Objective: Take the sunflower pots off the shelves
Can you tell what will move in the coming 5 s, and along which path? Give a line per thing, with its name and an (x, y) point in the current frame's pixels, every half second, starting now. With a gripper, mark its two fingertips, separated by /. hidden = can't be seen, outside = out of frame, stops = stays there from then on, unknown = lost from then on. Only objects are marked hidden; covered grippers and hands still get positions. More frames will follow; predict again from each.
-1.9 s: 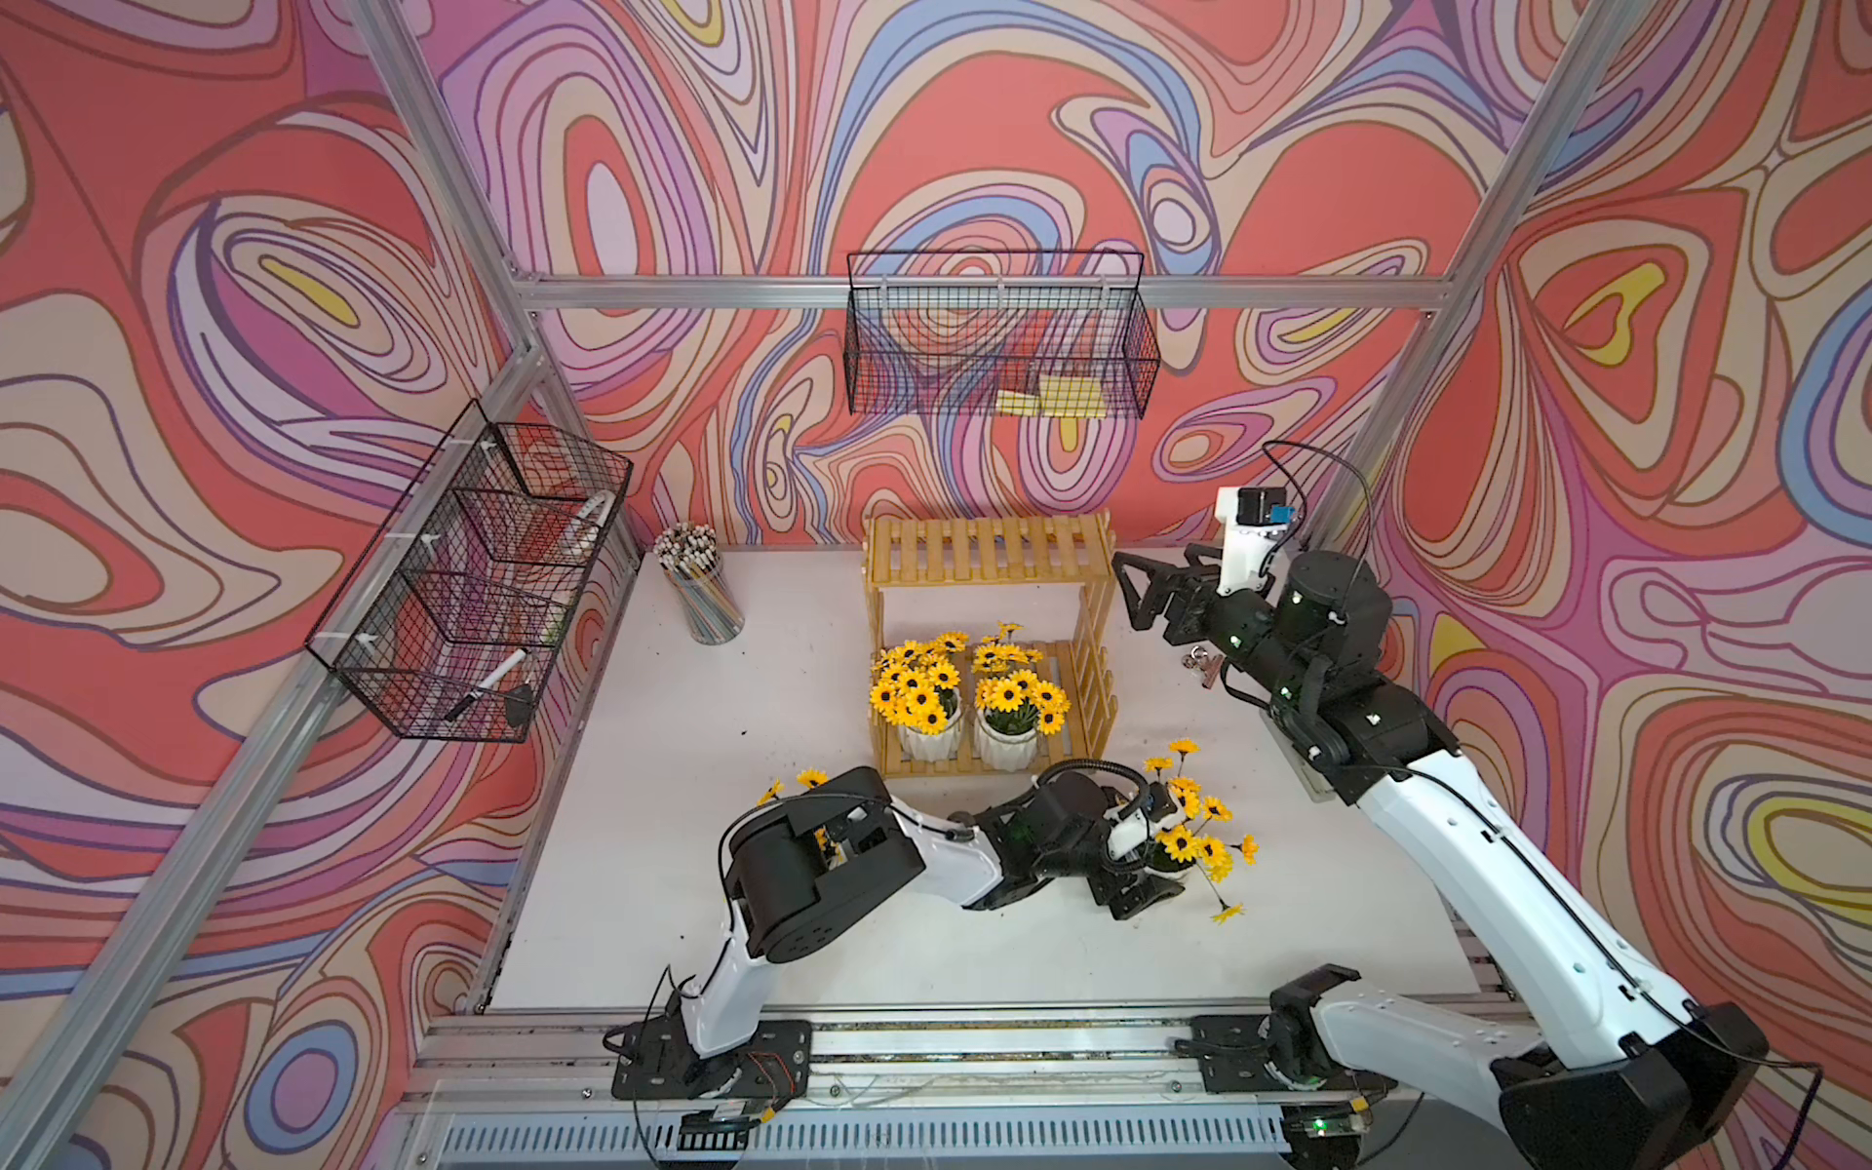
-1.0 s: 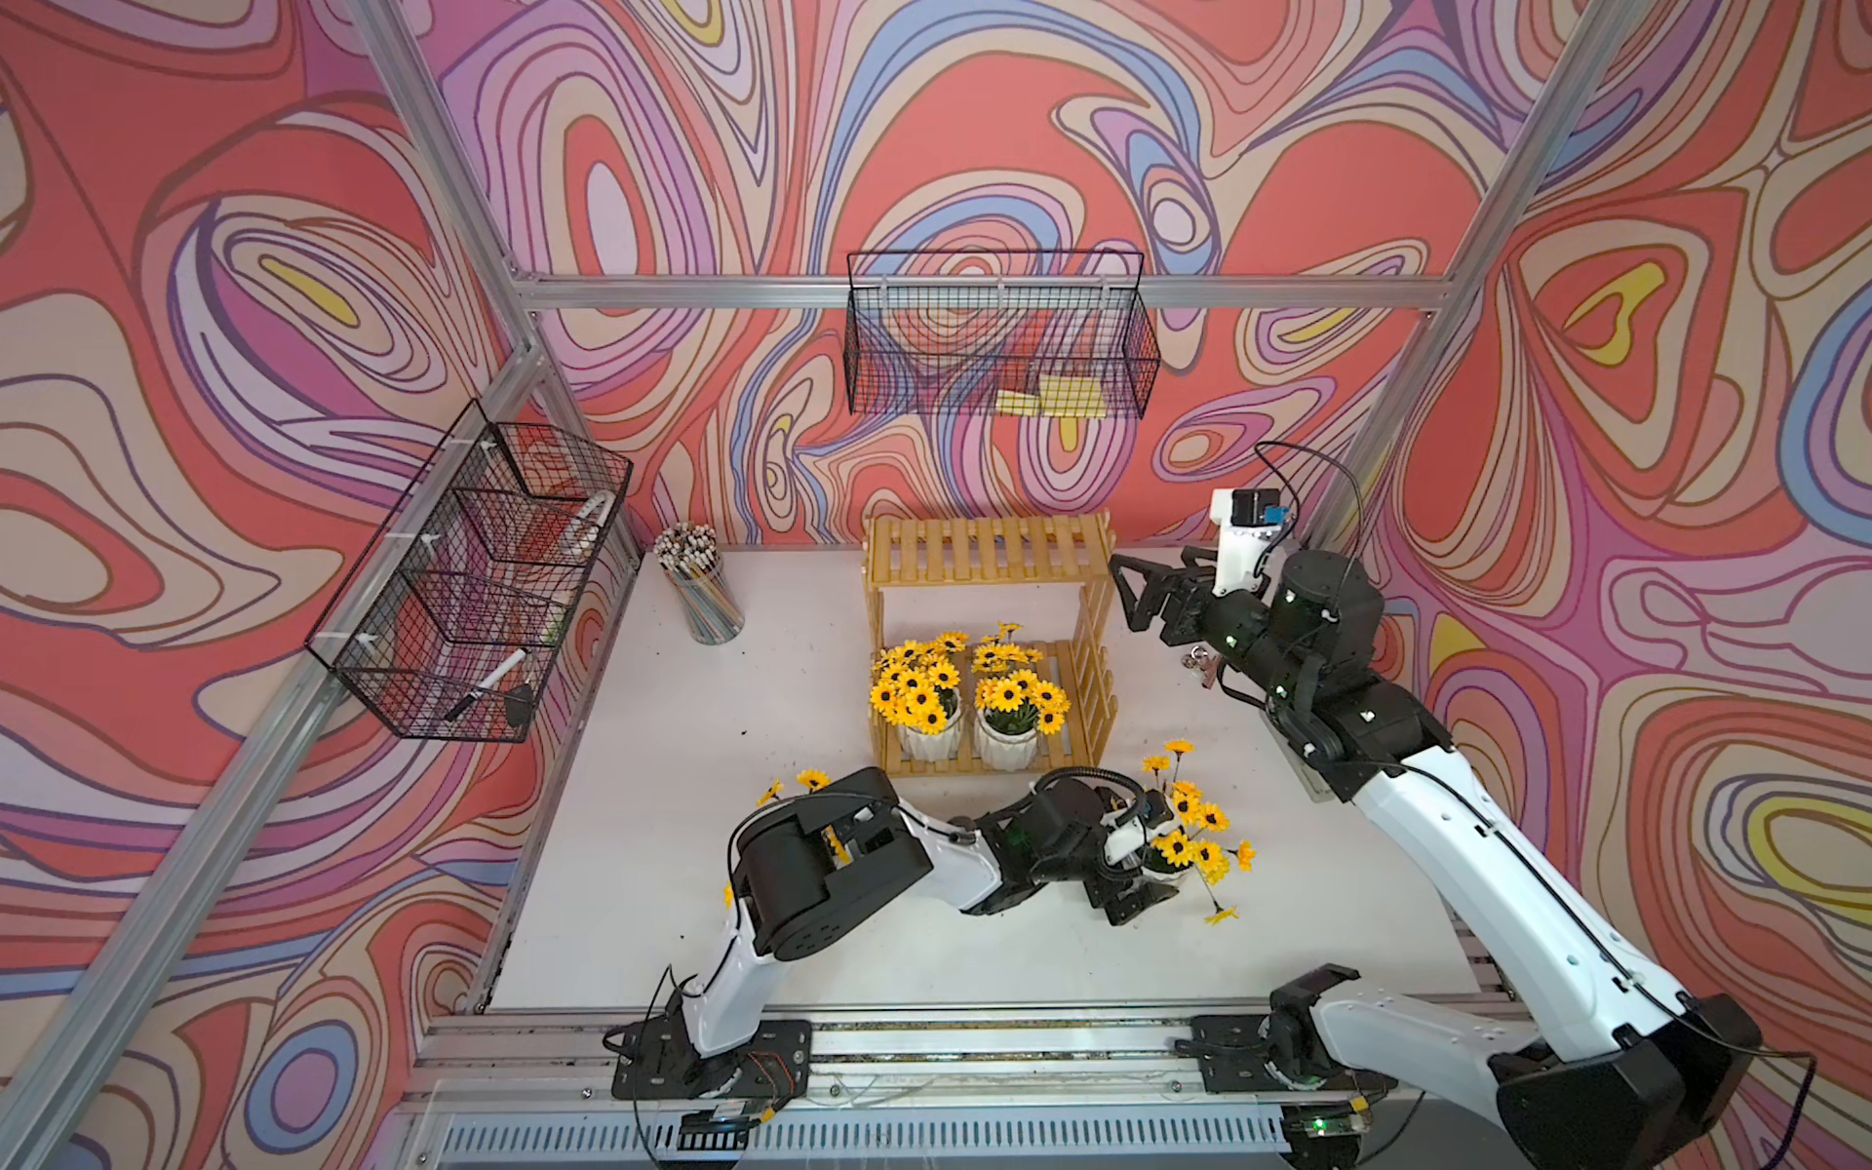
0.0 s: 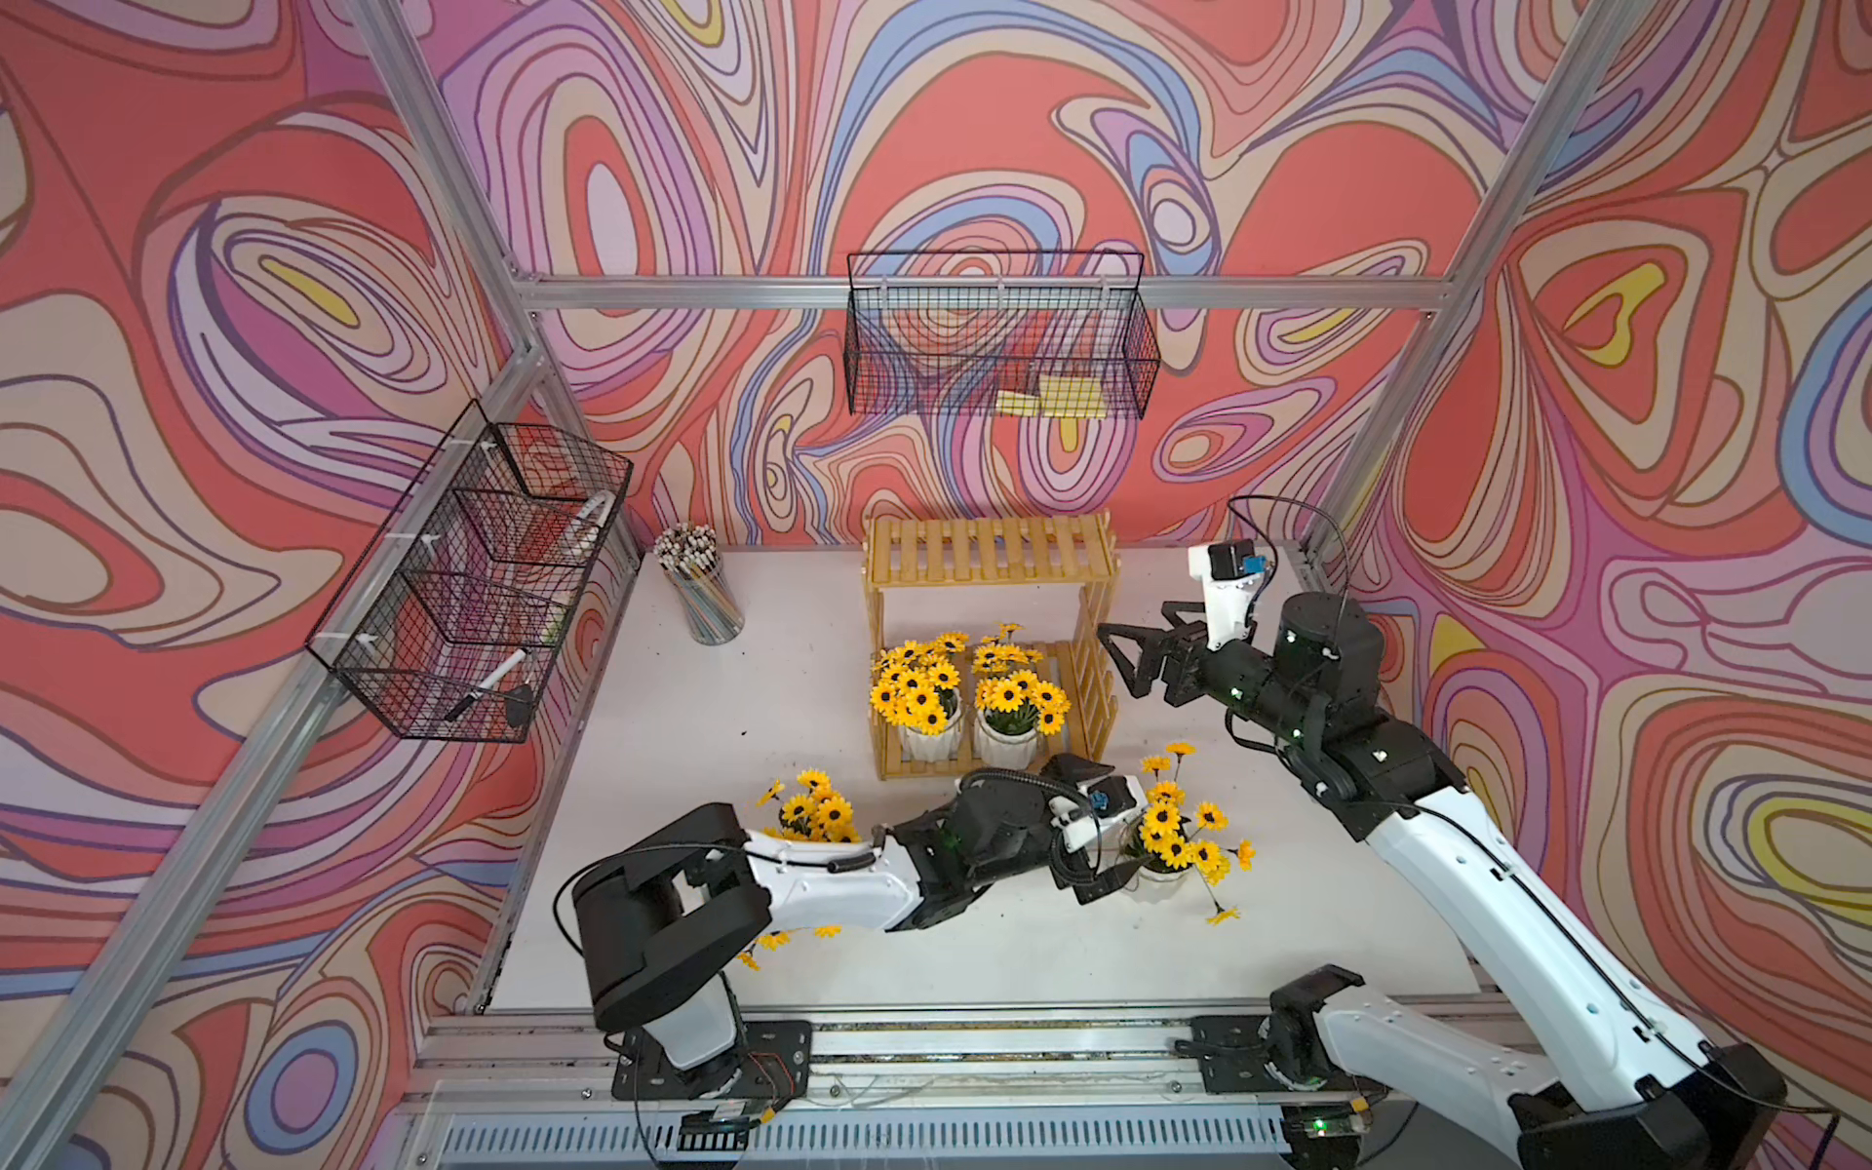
robot's left gripper: (1115, 773)/(1151, 858) (1040, 697)/(1099, 780) (880, 599)/(969, 650) (791, 581)/(885, 601) (775, 584)/(868, 597) (774, 589)/(867, 602) stops
robot's right gripper: (1101, 628)/(1162, 608) (1097, 660)/(1154, 637) (1030, 725)/(1089, 688) (1011, 752)/(1073, 725) (1002, 764)/(1066, 744) (988, 749)/(1052, 731) (982, 735)/(1047, 718) stops

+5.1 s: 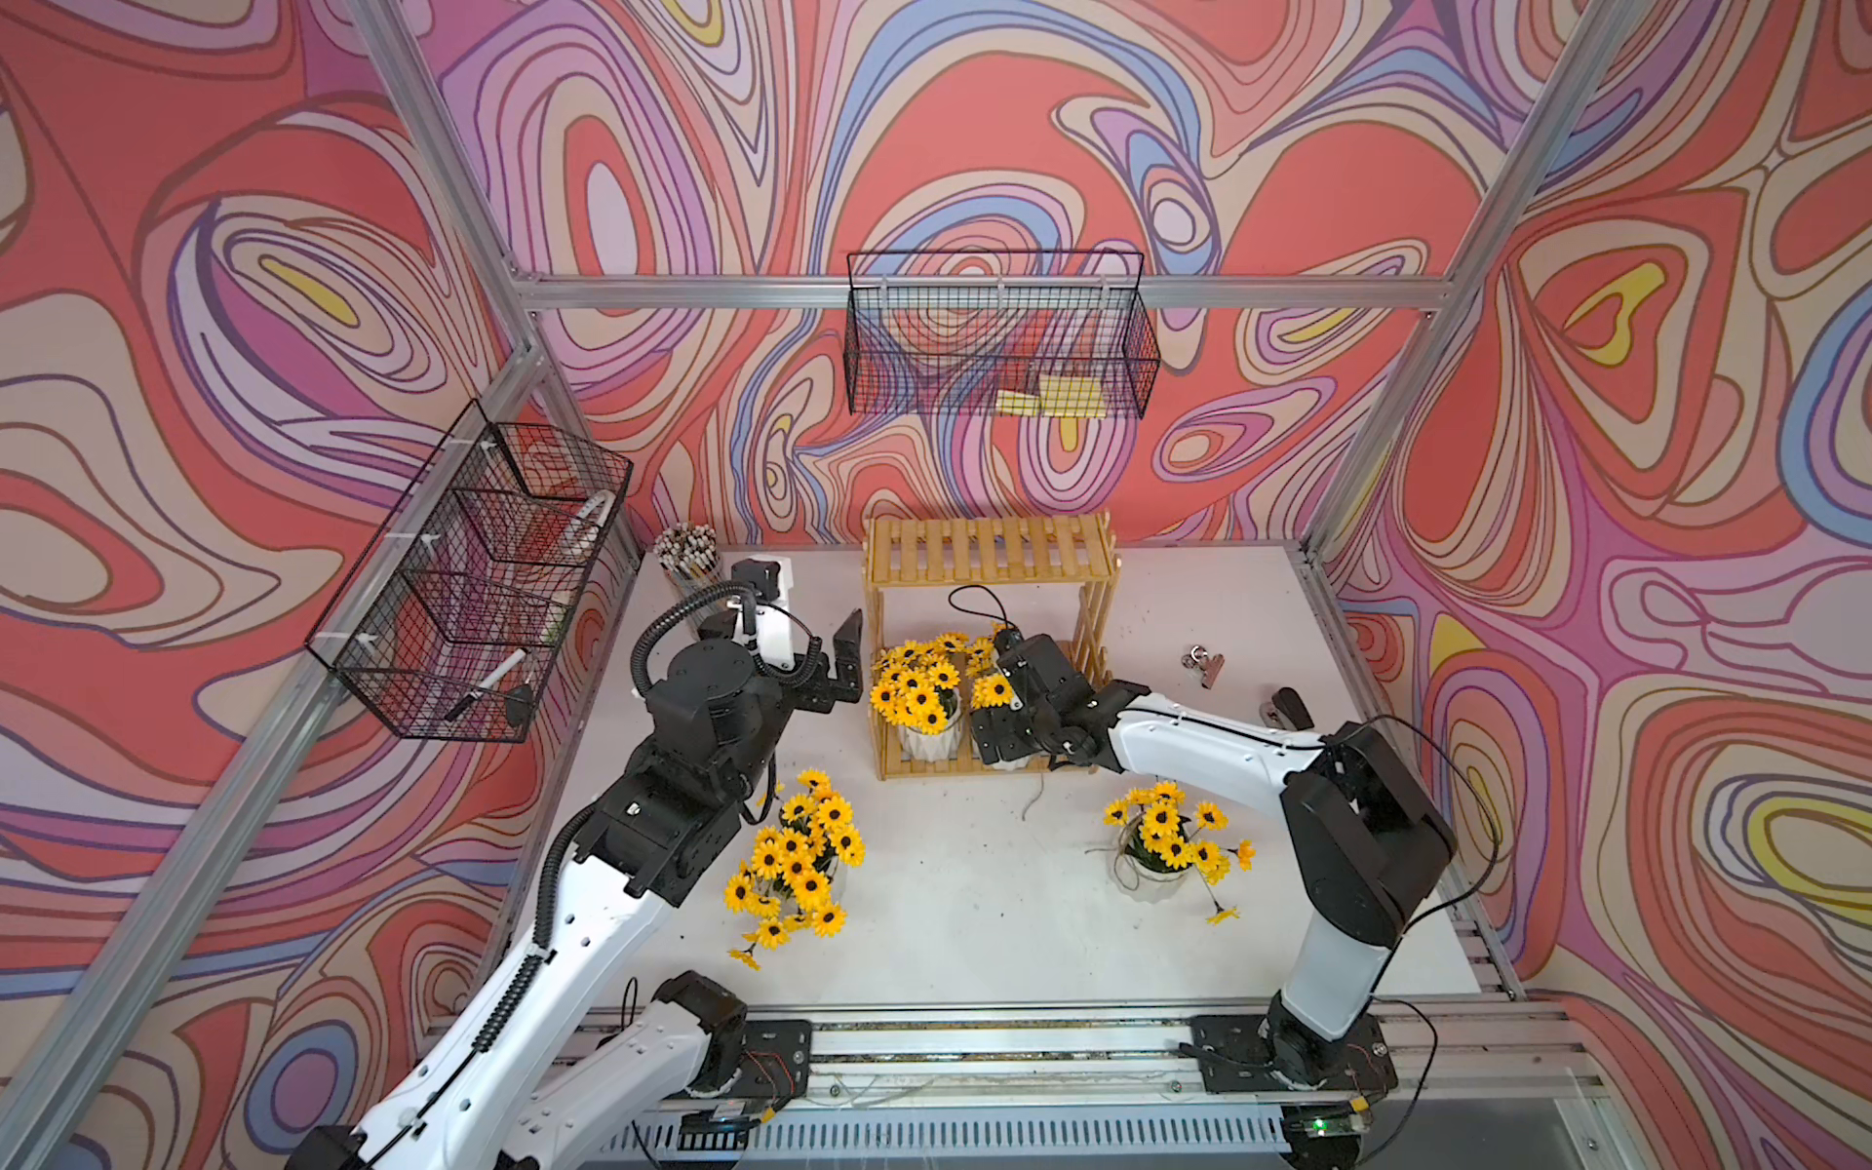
sunflower pot: (1009, 702) (1013, 699) (1019, 702) (1012, 734) (968, 790) (930, 822) (913, 837) (901, 848) stops
robot's right gripper: (976, 732)/(1035, 713) (982, 729)/(1042, 707) (990, 728)/(1051, 704) (981, 773)/(1038, 737) (940, 825)/(991, 777) (911, 860)/(958, 807) (889, 868)/(933, 812) (882, 883)/(924, 825) (880, 894)/(921, 834) stops

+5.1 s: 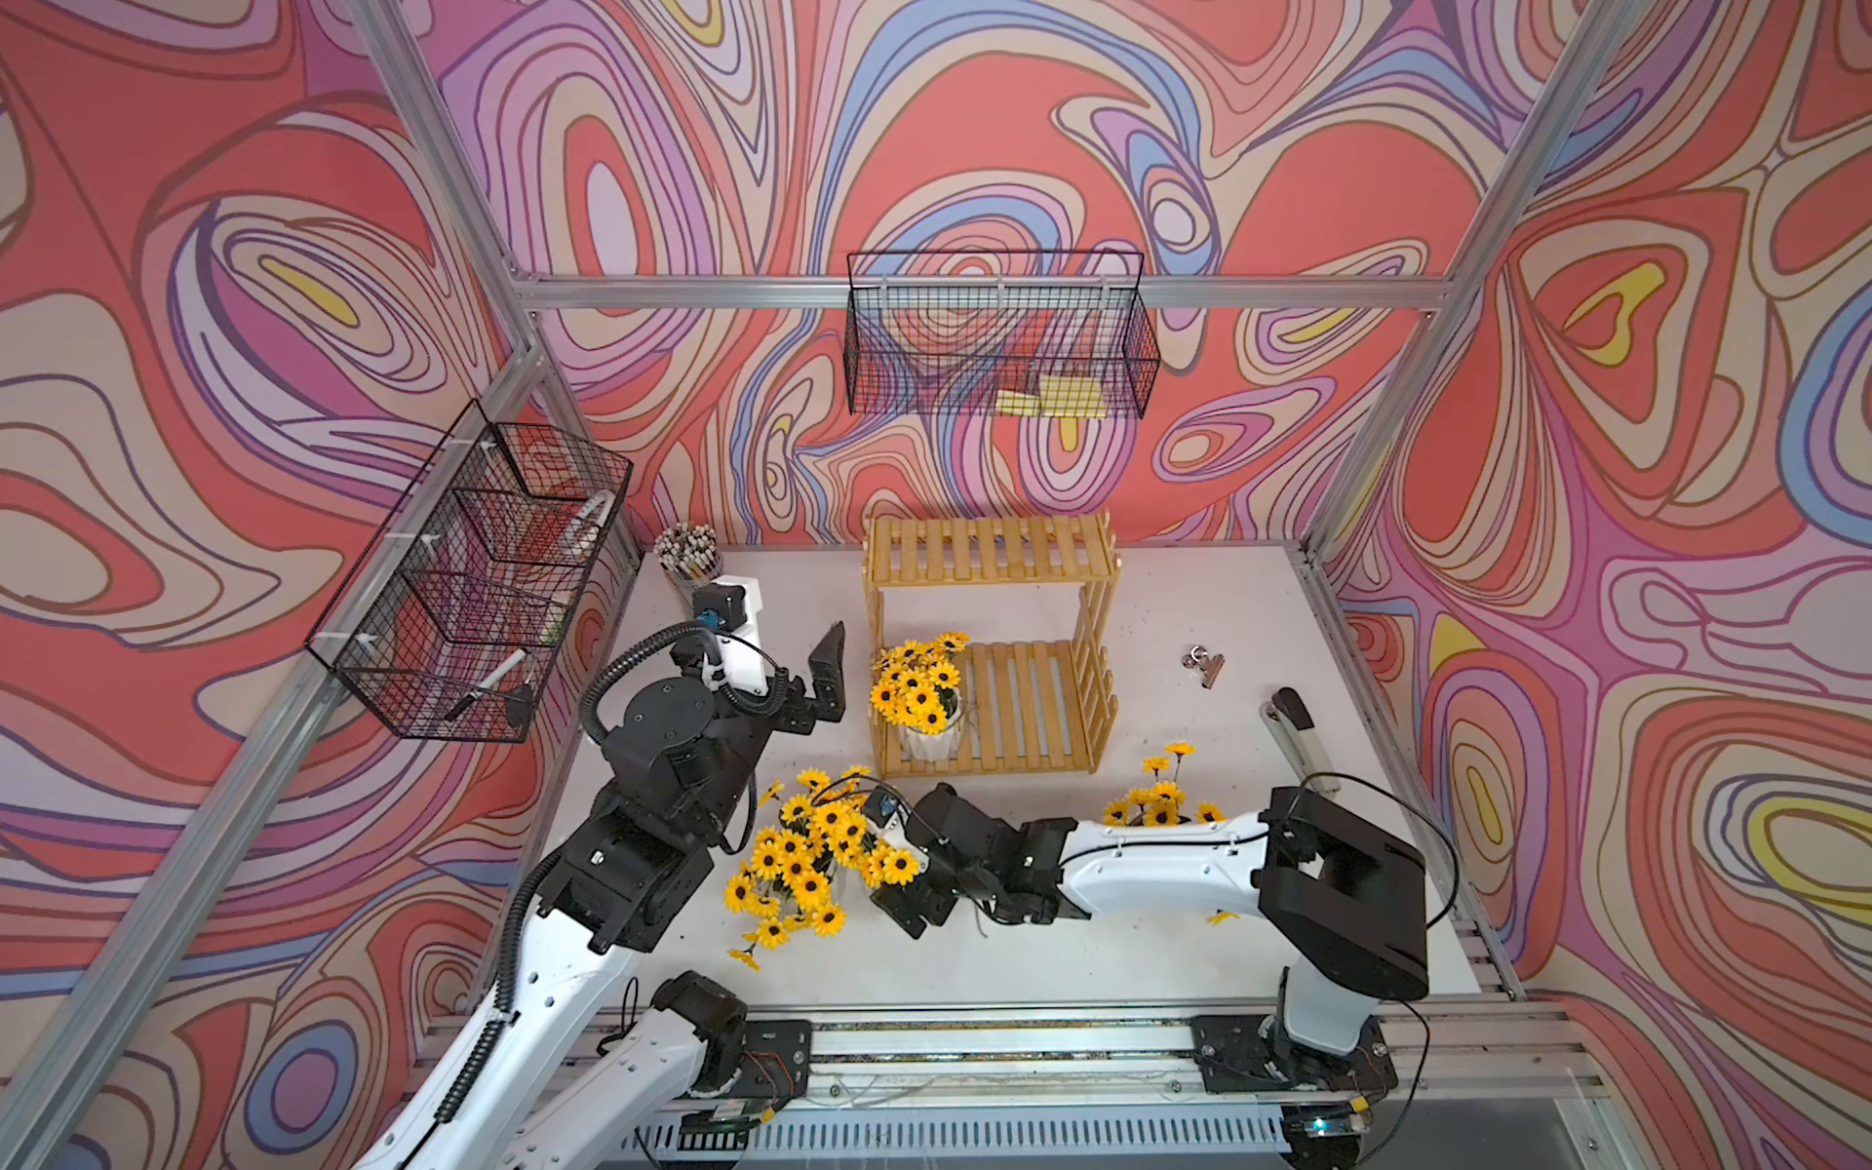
robot's right gripper: (875, 899)/(916, 835) (872, 899)/(914, 833) (870, 902)/(910, 833) (902, 895)/(942, 820) (972, 813)/(1025, 761) (958, 778)/(1010, 735) (944, 759)/(993, 719) (934, 739)/(983, 701) (920, 734)/(967, 693) (909, 728)/(955, 686) (900, 730)/(944, 686)

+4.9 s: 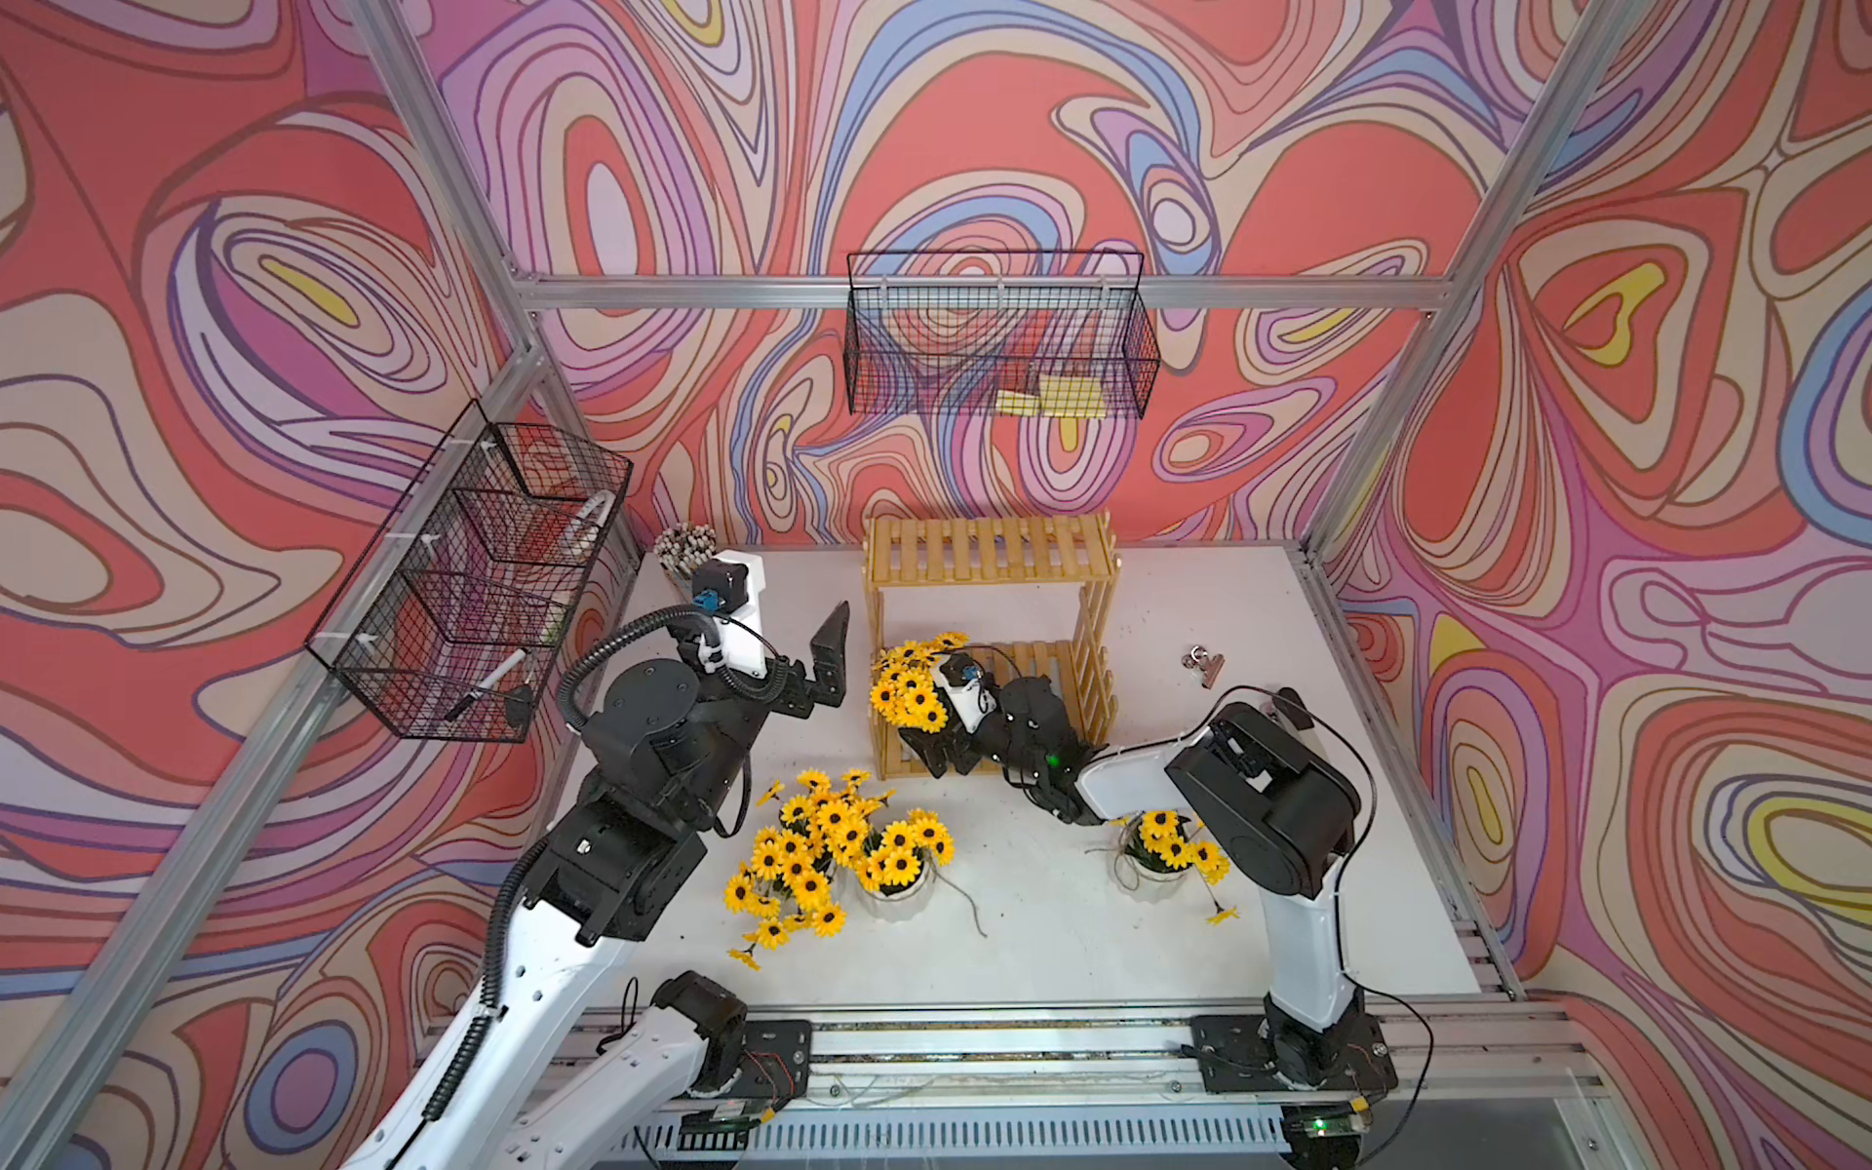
sunflower pot: (921, 696) (921, 696) (921, 696) (924, 699) (936, 700) (954, 712) (971, 746) (980, 784) (989, 804) (991, 814) (992, 819)
robot's right gripper: (901, 730)/(945, 686) (892, 726)/(934, 682) (892, 726)/(932, 683) (901, 727)/(943, 686) (914, 723)/(959, 684) (933, 733)/(981, 691) (948, 774)/(998, 727) (957, 815)/(1007, 767) (964, 837)/(1013, 790) stops

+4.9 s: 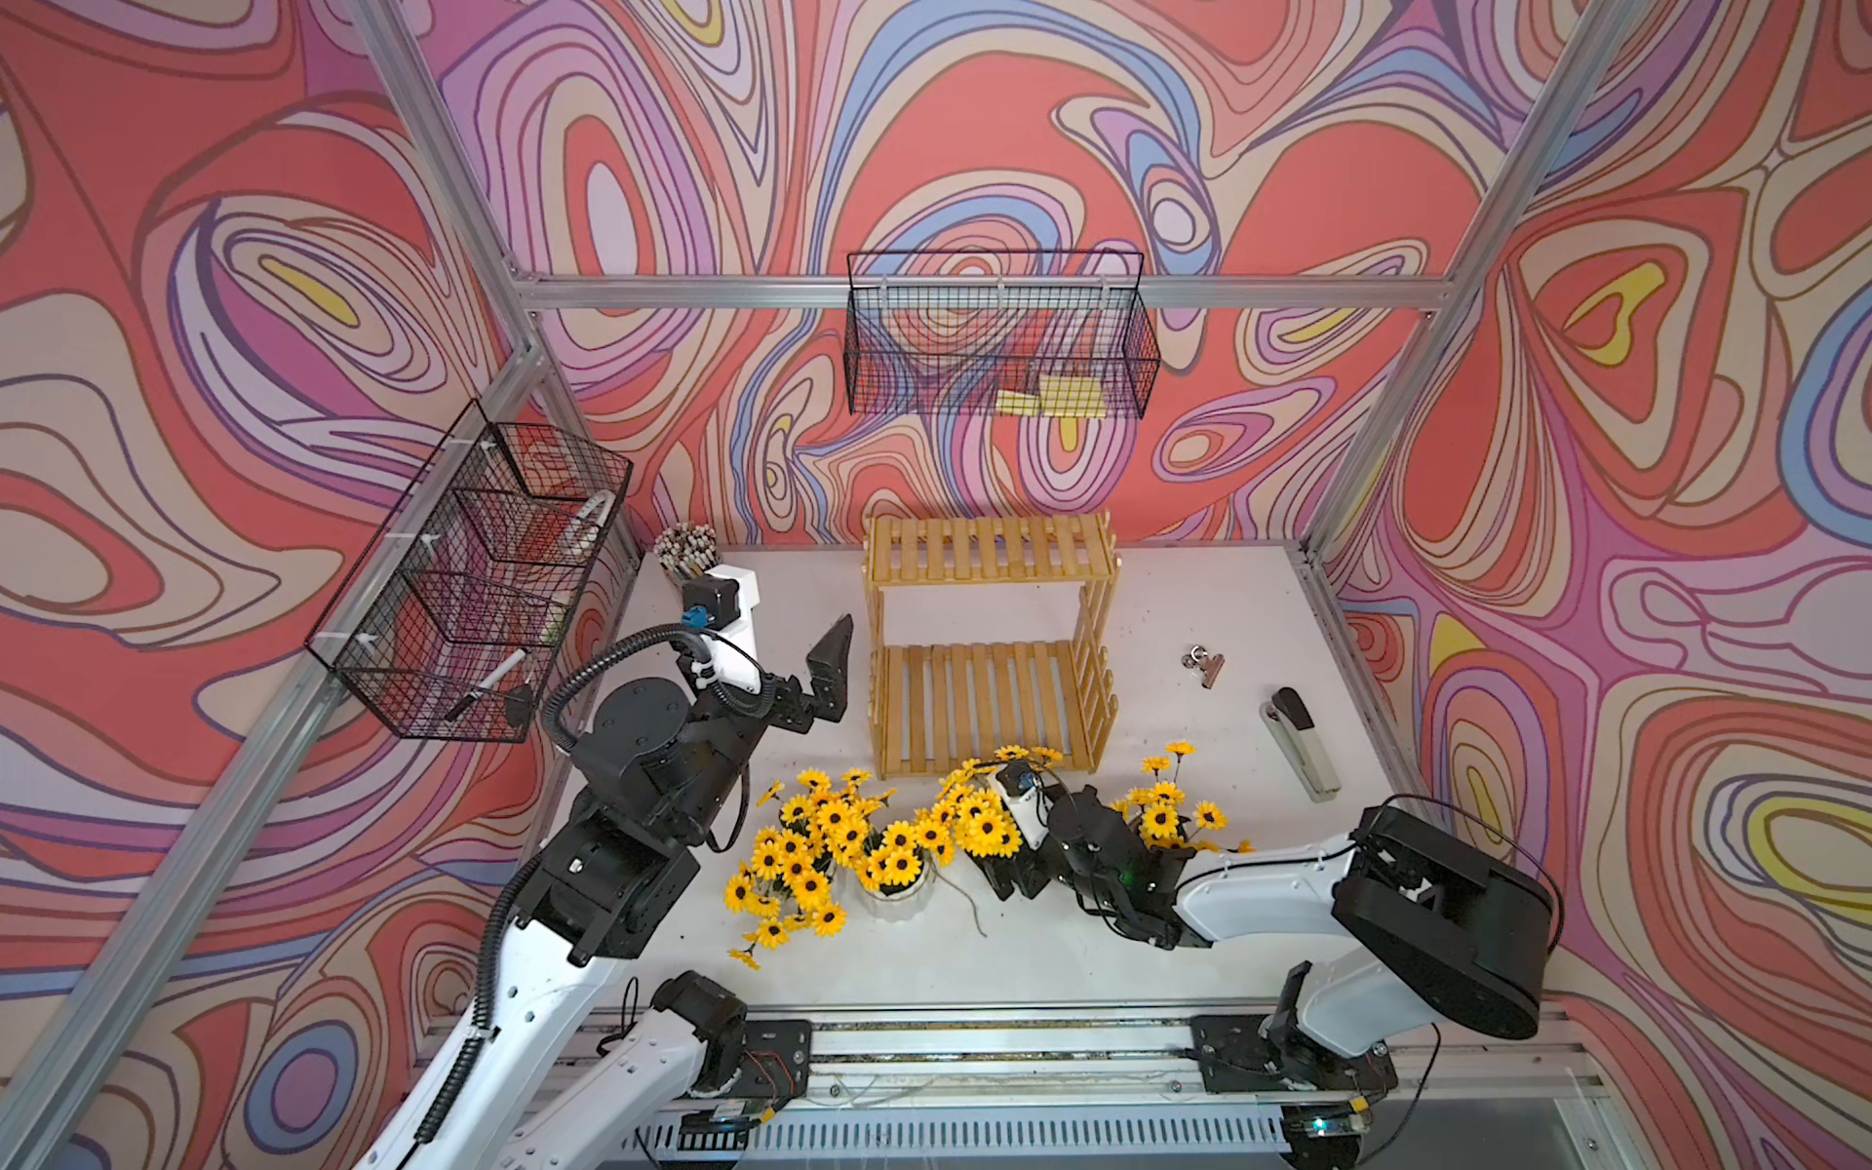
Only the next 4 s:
robot's left gripper: (754, 596)/(849, 618) (755, 597)/(850, 619) (757, 596)/(851, 618) (758, 597)/(852, 617) (734, 587)/(829, 598) (711, 631)/(794, 623) (711, 696)/(788, 685) (699, 713)/(776, 702) (706, 732)/(781, 726)
robot's right gripper: (967, 847)/(1016, 801) (966, 850)/(1015, 803) (967, 854)/(1017, 804) (980, 843)/(1031, 791) (1029, 745)/(1097, 703) (1171, 637)/(1238, 647) (1225, 678)/(1291, 701) (1191, 689)/(1258, 698) (1176, 681)/(1246, 685)

